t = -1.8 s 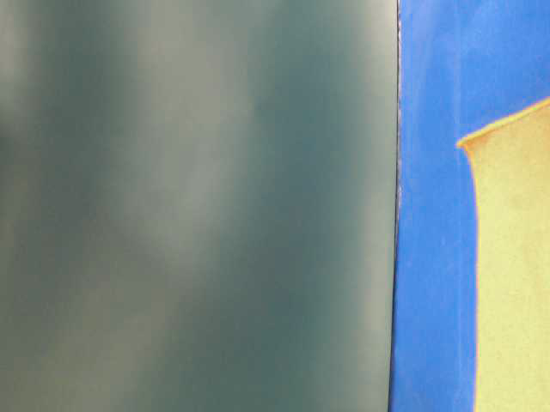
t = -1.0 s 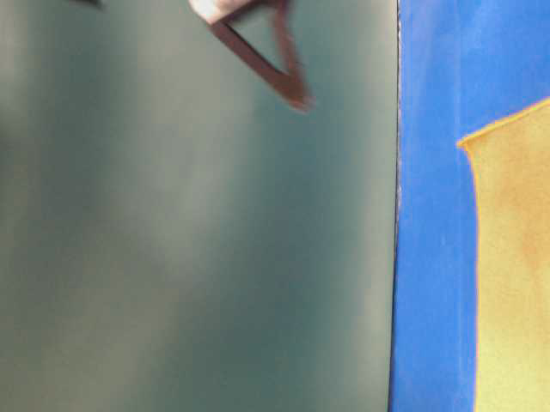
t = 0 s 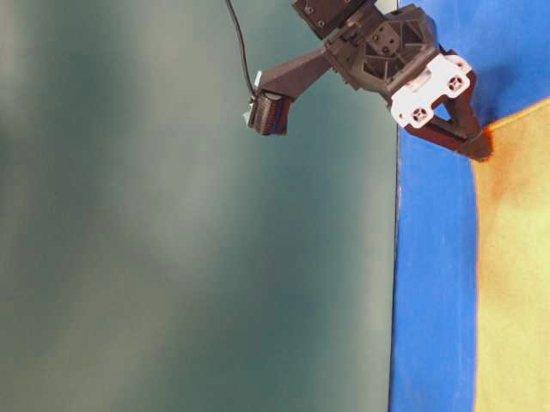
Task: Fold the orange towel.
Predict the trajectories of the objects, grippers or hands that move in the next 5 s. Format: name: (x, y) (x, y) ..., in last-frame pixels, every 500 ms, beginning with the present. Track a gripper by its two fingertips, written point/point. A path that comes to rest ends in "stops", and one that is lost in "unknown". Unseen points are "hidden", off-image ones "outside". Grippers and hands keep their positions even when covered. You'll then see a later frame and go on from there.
orange towel: (514, 264) (506, 266) (498, 267) (495, 270) (529, 171) hidden hidden hidden hidden hidden hidden
right gripper: (485, 159)/(483, 150) (468, 158)/(468, 152) (451, 158)/(452, 153) (449, 159)/(453, 154) (515, 120)/(517, 114) (548, 85)/(548, 79) (548, 82)/(548, 75) (548, 114)/(548, 105) (537, 127)/(522, 123) (539, 129)/(527, 125) (545, 130)/(540, 125)

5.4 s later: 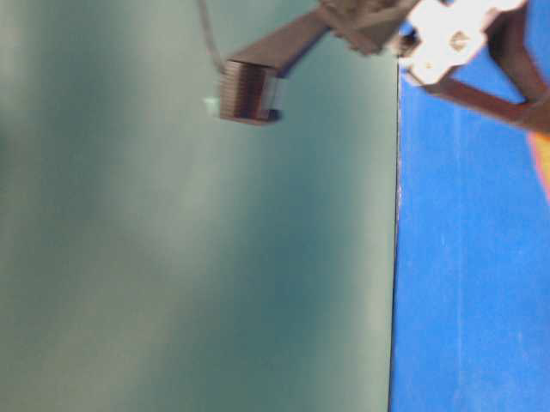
orange towel: (542, 161) (483, 216) (450, 245) (423, 251) (423, 212) (446, 104) (462, 72) (472, 115) (483, 158) (483, 172) (489, 188)
right gripper: (548, 130)/(548, 124) (425, 130)/(429, 124) (356, 137)/(362, 131) (316, 173)/(320, 169) (294, 204)/(298, 199) (298, 154)/(302, 150) (317, 133)/(321, 129) (342, 166)/(347, 162) (368, 199)/(372, 195) (379, 209)/(383, 205) (332, 178)/(336, 173)
left gripper: outside outside outside (355, 297)/(345, 291) (352, 215)/(341, 208) (374, 65)/(361, 62) (424, 45)/(411, 44) (481, 123)/(469, 119) (538, 200)/(526, 195) (548, 246)/(527, 207) (445, 321)/(406, 289)

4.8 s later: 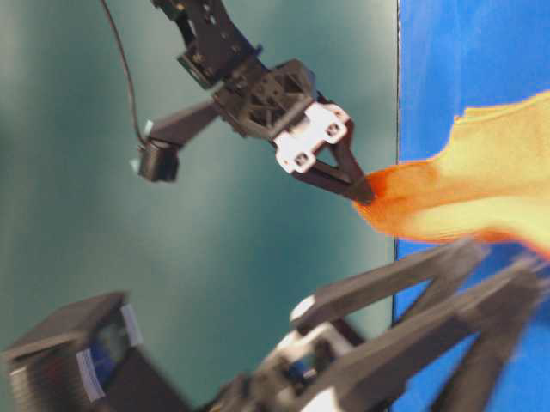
orange towel: (481, 180) (499, 199) (499, 199) (499, 199) (499, 199) (499, 199) (499, 199) (499, 199) (492, 201) (478, 203) (463, 203)
right gripper: (367, 202)/(370, 197) (280, 143)/(286, 139) (279, 73)/(293, 59) (282, 72)/(295, 57) (301, 104)/(310, 95) (382, 136)/(387, 131) (451, 139)/(451, 132) (464, 134)/(465, 129) (448, 136)/(451, 131) (416, 140)/(420, 135) (381, 144)/(386, 139)
left gripper: (540, 263)/(481, 245) (306, 405)/(298, 352) outside outside (294, 312)/(284, 306) (373, 273)/(364, 268) (450, 249)/(443, 246) (464, 251)/(459, 248) (444, 254)/(439, 251) (410, 256)/(405, 252) (378, 258)/(373, 255)

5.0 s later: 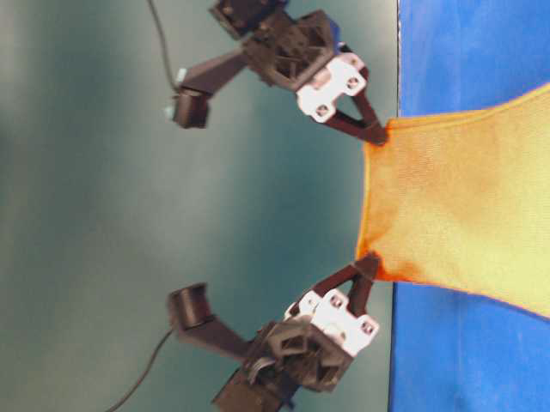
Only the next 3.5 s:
orange towel: (462, 203) (472, 203) (517, 197) (520, 197) stops
right gripper: (381, 144)/(385, 139) (404, 130)/(409, 125) (491, 106)/(497, 100) (532, 97)/(528, 94) outside outside outside outside
left gripper: (376, 257)/(371, 253) (426, 297)/(419, 292) (540, 325)/(532, 319) (547, 335)/(537, 314) outside outside outside outside

